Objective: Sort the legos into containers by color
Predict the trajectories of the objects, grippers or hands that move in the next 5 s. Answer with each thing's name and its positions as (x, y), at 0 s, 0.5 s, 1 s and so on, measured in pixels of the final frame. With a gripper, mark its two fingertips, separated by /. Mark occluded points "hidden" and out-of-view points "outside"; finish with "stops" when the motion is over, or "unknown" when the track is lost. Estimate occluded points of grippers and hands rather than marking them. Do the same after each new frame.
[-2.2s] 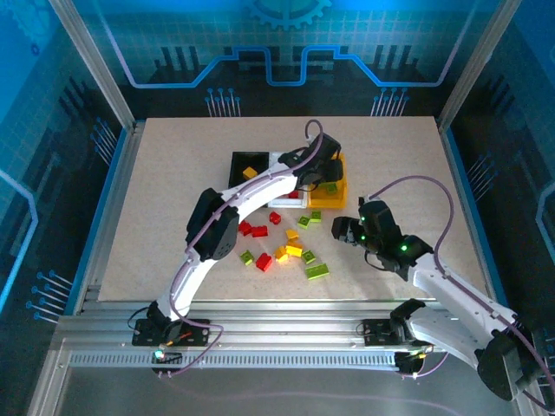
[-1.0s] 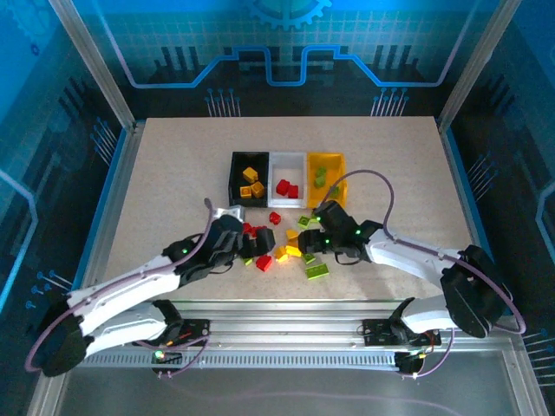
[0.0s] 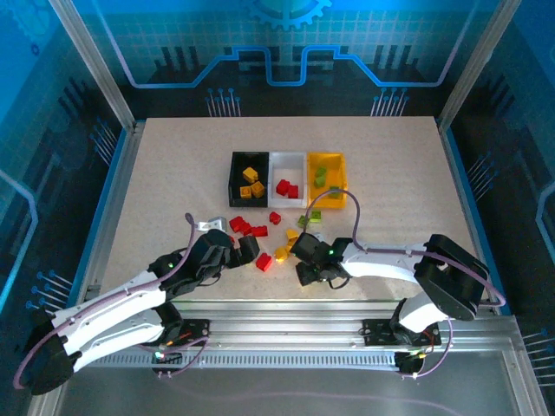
long green lego brick: (316, 272) hidden hidden (323, 183) hidden hidden hidden (326, 191) stops
small green lego brick: (247, 257) (247, 257) (247, 257) (247, 257) (247, 257) hidden hidden hidden (322, 178) stops
robot's left gripper: (227, 251)/(253, 243) (226, 251)/(253, 243) (225, 252)/(252, 245) (222, 254)/(250, 246) (235, 253)/(255, 247) (239, 255)/(252, 252) (249, 244)/(258, 242) (309, 181)/(319, 181) (318, 166)/(334, 165) (303, 177)/(333, 175) (260, 245)/(284, 248)
robot's right gripper: (306, 273)/(327, 267) (318, 249)/(337, 245) (318, 177)/(336, 179) (310, 167)/(335, 170) (308, 192)/(333, 192) (313, 195)/(338, 196) (321, 195)/(346, 198) (337, 212)/(361, 217) (338, 213)/(363, 218) (337, 213)/(363, 217) (333, 215)/(357, 220)

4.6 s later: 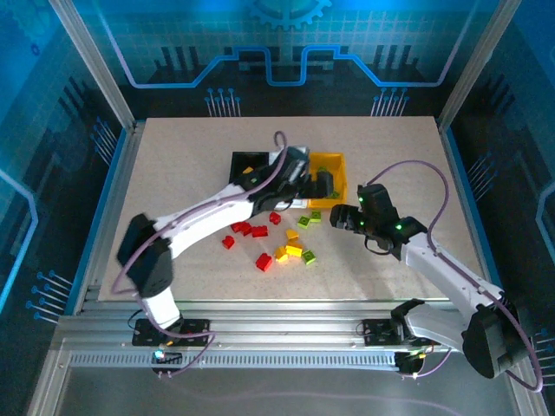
red lego brick: (264, 262) hidden hidden hidden hidden hidden (293, 169) stops
small green lego brick: (309, 257) (309, 257) (309, 257) (309, 257) (309, 257) (309, 257) hidden hidden hidden (325, 185) hidden
robot's left gripper: (297, 183)/(327, 182) (256, 254)/(278, 258) (255, 264)/(269, 267) (268, 230)/(277, 231) (284, 183)/(293, 183) (281, 180)/(309, 178) (257, 217)/(287, 215) (227, 245)/(257, 239) (220, 252)/(249, 244) (218, 255)/(246, 247) (210, 249)/(235, 240)
robot's right gripper: (337, 213)/(362, 218) (332, 215)/(357, 219) (332, 214)/(357, 218) (333, 213)/(357, 218) (332, 213)/(357, 218) (321, 226)/(346, 227) (301, 262)/(322, 253) (304, 255)/(313, 251) (324, 197)/(334, 196) (319, 175)/(336, 176) (309, 178)/(331, 179)

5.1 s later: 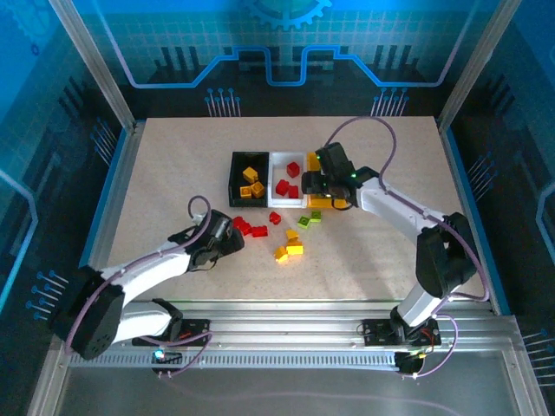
robot's left gripper: (211, 248)/(236, 239) (223, 240)/(234, 236) (234, 220)/(243, 217) (279, 168)/(288, 165) (279, 174)/(301, 169) (276, 205)/(305, 205) (269, 254)/(294, 262) (269, 252)/(289, 260) (271, 250)/(282, 254) (249, 202)/(260, 202) (245, 166)/(256, 163)
robot's right gripper: (309, 183)/(330, 183) (311, 184)/(333, 185) (317, 194)/(338, 195) (325, 211)/(347, 213) (327, 212)/(349, 214) stops

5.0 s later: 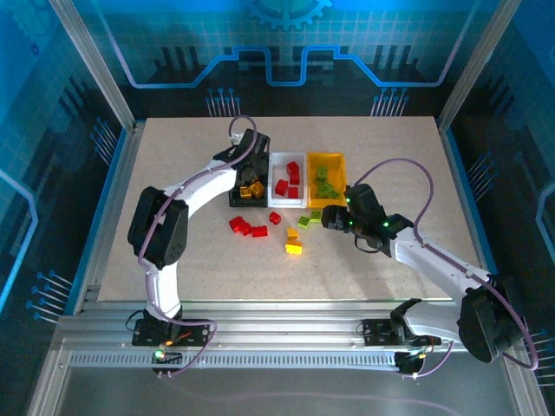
long yellow lego brick: (294, 248) (294, 248) (294, 248) hidden hidden hidden (248, 185) (248, 191) stops
robot's left gripper: (245, 166)/(256, 163) (243, 168)/(263, 162) (245, 191)/(273, 183) (224, 235)/(251, 227) (214, 247)/(242, 238) (210, 249)/(238, 239) (207, 254)/(235, 243) stops
robot's right gripper: (328, 214)/(350, 217) (324, 217)/(348, 220) (293, 235)/(318, 232) (278, 246)/(304, 241) (288, 247)/(303, 245) (262, 214)/(277, 210) (239, 182)/(254, 179) (238, 177)/(260, 174) (274, 221)/(297, 218) (283, 235)/(301, 232) (275, 216)/(285, 214)

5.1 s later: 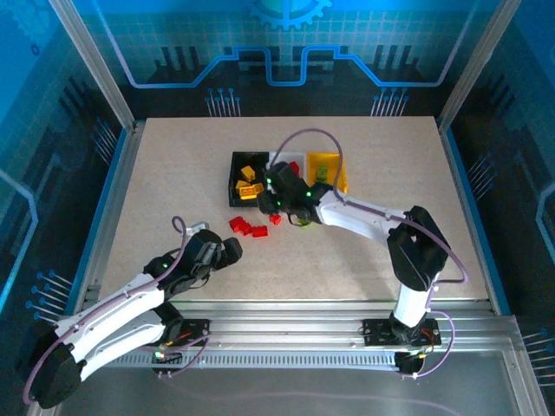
red lego brick: (237, 224) (237, 224) (237, 224) (237, 224) (237, 224) hidden hidden hidden (293, 183) stops
robot's left gripper: (207, 257)/(234, 246) (207, 259)/(235, 248) (208, 260)/(235, 249) (213, 243)/(239, 233) (226, 223)/(245, 217) (229, 221)/(240, 218) (247, 202)/(258, 200) (275, 173)/(292, 171) (261, 170)/(291, 165) (236, 228)/(258, 224) (234, 235)/(250, 231)
robot's right gripper: (264, 201)/(274, 199) (245, 171)/(258, 169) (242, 170)/(261, 168) (264, 202)/(284, 198) (278, 219)/(298, 215) (285, 214)/(306, 211) (310, 216)/(331, 215) (319, 217)/(341, 217) (320, 217)/(343, 217) (317, 221)/(339, 222) (317, 221)/(339, 222)

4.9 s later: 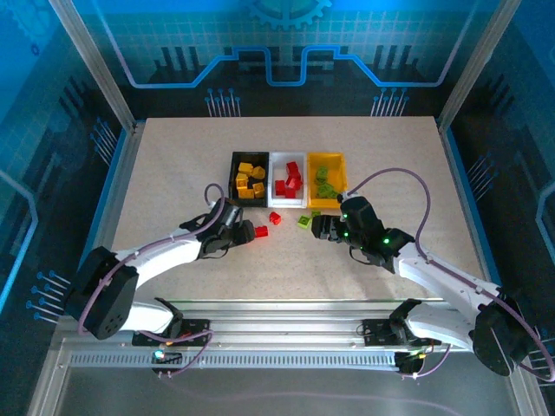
robot's left gripper: (232, 236)/(248, 231) (236, 239)/(247, 236) (237, 234)/(243, 233) (278, 179)/(284, 178) (275, 172)/(293, 169) (269, 183)/(299, 179) (243, 228)/(267, 225) (245, 230)/(268, 226) (251, 231)/(265, 229) (266, 190)/(281, 188) (276, 173)/(297, 172)

